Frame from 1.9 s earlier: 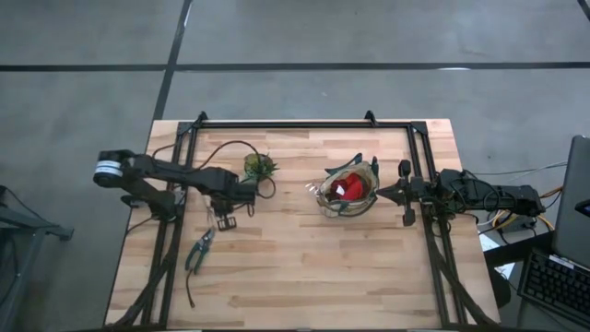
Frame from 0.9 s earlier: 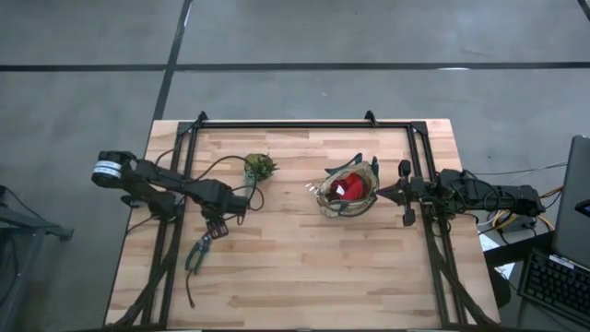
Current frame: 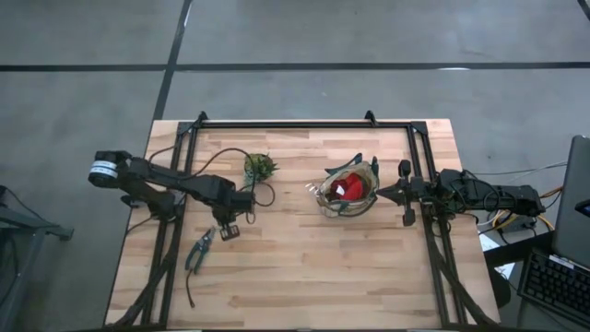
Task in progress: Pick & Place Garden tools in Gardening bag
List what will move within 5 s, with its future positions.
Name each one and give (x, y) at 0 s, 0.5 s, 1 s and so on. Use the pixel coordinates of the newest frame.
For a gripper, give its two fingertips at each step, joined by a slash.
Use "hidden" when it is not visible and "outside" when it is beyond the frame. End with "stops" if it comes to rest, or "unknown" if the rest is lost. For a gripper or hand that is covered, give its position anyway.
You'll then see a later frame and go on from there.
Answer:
small silver garden tool: (219, 219) (257, 225) (282, 220) (307, 216) (321, 211) (319, 207) (317, 195) (312, 191) stops
robot's left gripper: (230, 220)/(230, 220) (258, 227)/(258, 227) (290, 225)/(290, 225) (310, 222)/(310, 222) (320, 212)/(320, 212) (317, 199)/(317, 199) (313, 190)/(314, 191) (309, 186)/(309, 187) (306, 187)/(310, 189) (299, 184)/(304, 196) (274, 215)/(276, 231)

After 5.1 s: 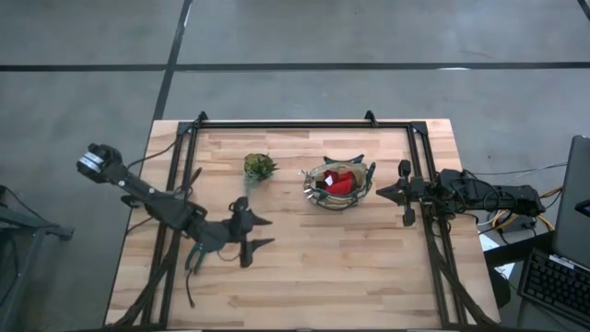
green pruning shears: (200, 250) (200, 250) (200, 250) (200, 250) hidden (200, 250) (215, 245) (231, 240) (247, 235) (258, 232) (268, 228)
robot's left gripper: (271, 221)/(273, 237) (259, 238)/(260, 253) (218, 246)/(224, 257) (192, 254)/(200, 264) (194, 264)/(201, 274) (198, 267)/(202, 274) (210, 259)/(210, 261) (218, 251)/(219, 254) (235, 245)/(235, 248) (244, 242)/(244, 245) (254, 234)/(254, 237)

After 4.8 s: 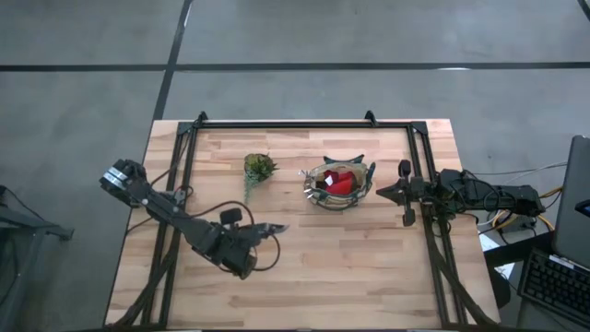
green pruning shears: (264, 231) (274, 223) (286, 207) (301, 195) (311, 186) (315, 182) (317, 169) (316, 170) (320, 172) (324, 173) (324, 173)
robot's left gripper: (249, 238)/(250, 242) (259, 225)/(259, 228) (271, 199)/(270, 202) (286, 181)/(284, 182) (296, 175)/(294, 176) (306, 172)/(303, 172) (304, 159)/(302, 160) (304, 161)/(302, 162) (310, 164)/(307, 165) (320, 164)/(316, 166) (319, 163)/(315, 165)

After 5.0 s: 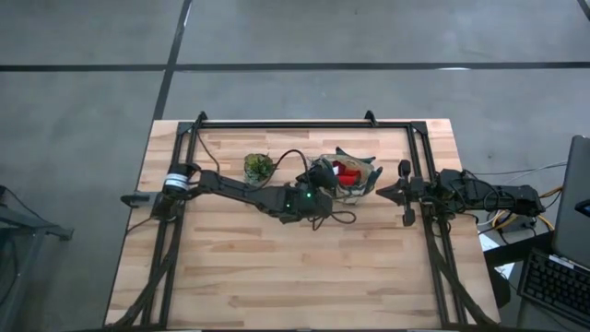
small silver garden tool: hidden hidden hidden hidden (307, 169) (307, 169) hidden hidden (315, 154) (315, 150) (315, 148)
robot's left gripper: (319, 163)/(315, 165) (325, 161)/(319, 164) (324, 154)/(317, 160) (297, 137)/(303, 148) (308, 161)/(315, 171) (310, 154)/(317, 163) (315, 156)/(322, 164) (320, 162)/(322, 166) (323, 166)/(324, 169) (324, 160)/(325, 162) (323, 159)/(326, 164)

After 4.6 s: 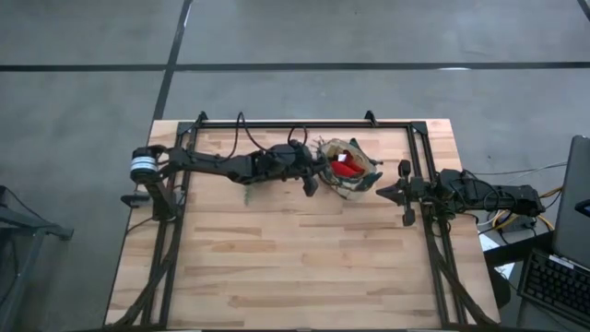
robot's left gripper: (324, 160)/(325, 163) (323, 157)/(326, 163) (306, 154)/(309, 161) (274, 175)/(274, 176) (247, 181)/(247, 182) (239, 185)/(239, 185) (241, 192)/(241, 192) stops

